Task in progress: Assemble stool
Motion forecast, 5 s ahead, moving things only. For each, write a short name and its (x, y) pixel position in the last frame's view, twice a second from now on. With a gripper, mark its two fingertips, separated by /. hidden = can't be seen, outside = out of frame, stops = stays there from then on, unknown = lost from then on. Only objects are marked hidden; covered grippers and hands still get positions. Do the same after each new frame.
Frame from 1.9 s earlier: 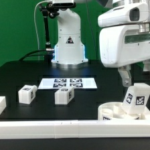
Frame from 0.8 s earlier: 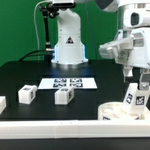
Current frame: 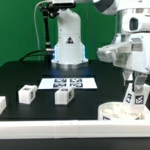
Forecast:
white stool leg with tags: (135, 99) (135, 99) (133, 100) (134, 100) (135, 101) (133, 101) (131, 101) stops
gripper: (136, 91)/(130, 89) (133, 92)/(132, 88) (128, 92)/(133, 89) (127, 92)/(136, 90) (126, 92)/(140, 90) (126, 91)/(141, 91) (126, 91)/(141, 92) (130, 90)/(140, 92) (131, 90)/(138, 93) (128, 85)/(146, 89) (124, 85)/(149, 86)

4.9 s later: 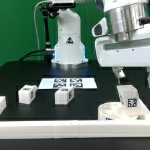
gripper: (125, 85)/(148, 87) (121, 85)/outside (119, 86)/(149, 82) (119, 87)/(142, 82) (122, 88)/(136, 82) (128, 88)/(130, 82) (131, 89)/(125, 83) (139, 94)/(130, 87) (135, 93)/(131, 89) (131, 93)/(132, 89) (127, 93)/(135, 90)

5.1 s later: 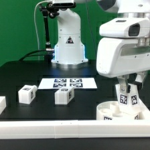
white stool leg with tags: (129, 100) (131, 100) (134, 100) (135, 100) (136, 100) (138, 100) (139, 101) (140, 101) (140, 101) (138, 100) (136, 100)
round white stool seat: (118, 114) (118, 114) (119, 115) (119, 115) (119, 115) (119, 114) (119, 113) (118, 111) (118, 110) (118, 112) (118, 114)
gripper: (127, 92)/(136, 90) (126, 92)/(139, 90) (126, 91)/(142, 91) (127, 90)/(142, 92) (129, 90)/(141, 93) (132, 89)/(140, 93) (137, 89)/(142, 93) (139, 88)/(140, 93) (142, 89)/(140, 94) (141, 82)/(143, 91) (131, 69)/(145, 75)

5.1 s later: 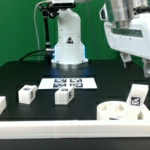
gripper: (131, 69)/(146, 75) (131, 70)/(147, 76) (104, 71)/(124, 75) (91, 73)/(111, 75) (67, 80)/(87, 83) (55, 83)/(75, 86) (50, 87)/(72, 89) (49, 86)/(71, 88) (48, 86)/(70, 88) (51, 89)/(72, 92) (50, 92)/(72, 93)

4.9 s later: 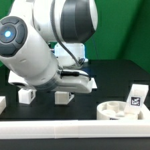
white stool leg with tags: (65, 95) (65, 95) (65, 95) (65, 94) (70, 86) (75, 79) (75, 81) (86, 76) (95, 76) (103, 79) (108, 79)
gripper: (50, 92)/(71, 93) (50, 93)/(71, 93) (51, 97)/(72, 97) (54, 98)/(68, 98) (56, 98)/(66, 98) (67, 83)/(79, 84) (69, 82)/(80, 83) (79, 75)/(92, 76) (83, 77)/(96, 77) (98, 74)/(112, 73) (99, 74)/(113, 73)

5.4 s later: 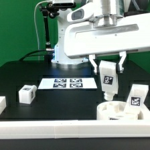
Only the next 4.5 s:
white stool leg with tags: (136, 100) (136, 100) (136, 100) (136, 100) (136, 100) (135, 99) (133, 99) stops
round white stool seat: (118, 114) (118, 114) (118, 114) (118, 114) (118, 113) (117, 113) (115, 113) stops
white stool leg with tags: (109, 79) (115, 84) (111, 87) (110, 90) (110, 92) (109, 94) (107, 95) (106, 95) (102, 96) (101, 98)
gripper: (102, 74)/(117, 73) (107, 79)/(122, 77) (104, 82)/(119, 81) (103, 85)/(119, 84) (103, 86)/(118, 86) (103, 89)/(117, 89) (100, 90)/(114, 90) (99, 91)/(114, 90) (90, 89)/(119, 88) (83, 82)/(113, 82)

